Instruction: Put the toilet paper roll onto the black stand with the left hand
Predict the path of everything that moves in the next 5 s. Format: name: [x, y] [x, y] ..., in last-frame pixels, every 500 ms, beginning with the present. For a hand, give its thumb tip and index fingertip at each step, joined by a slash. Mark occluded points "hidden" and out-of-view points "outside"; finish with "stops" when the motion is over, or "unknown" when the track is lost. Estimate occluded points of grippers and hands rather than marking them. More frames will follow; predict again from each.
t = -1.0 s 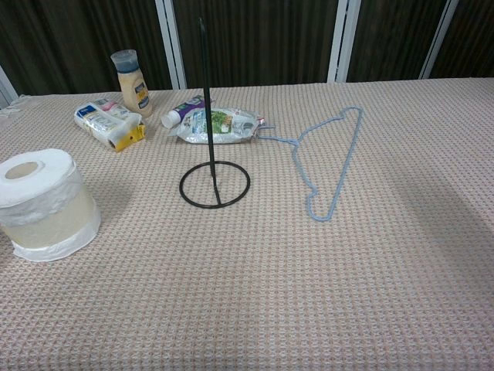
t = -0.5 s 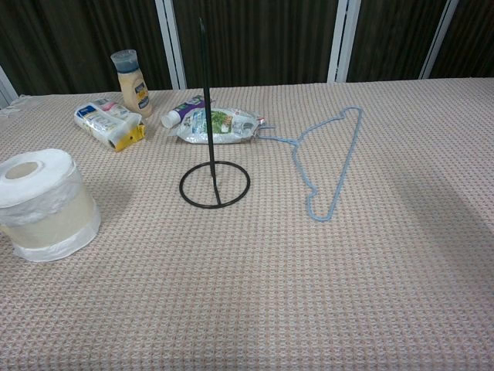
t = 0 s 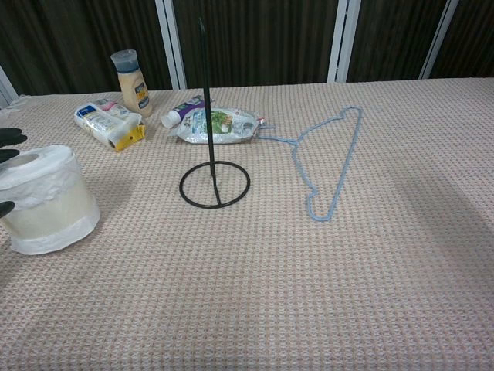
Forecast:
white toilet paper roll: [45, 199] [39, 192] [35, 168] [23, 107] hidden hidden [210, 0] [212, 0] [209, 30] [199, 158] [206, 157]
left robot hand: [14, 205]/[19, 152] [23, 202]/[17, 151] [21, 190]/[31, 153] outside outside outside outside outside [222, 0]/[220, 0] [211, 1]/[208, 0] outside

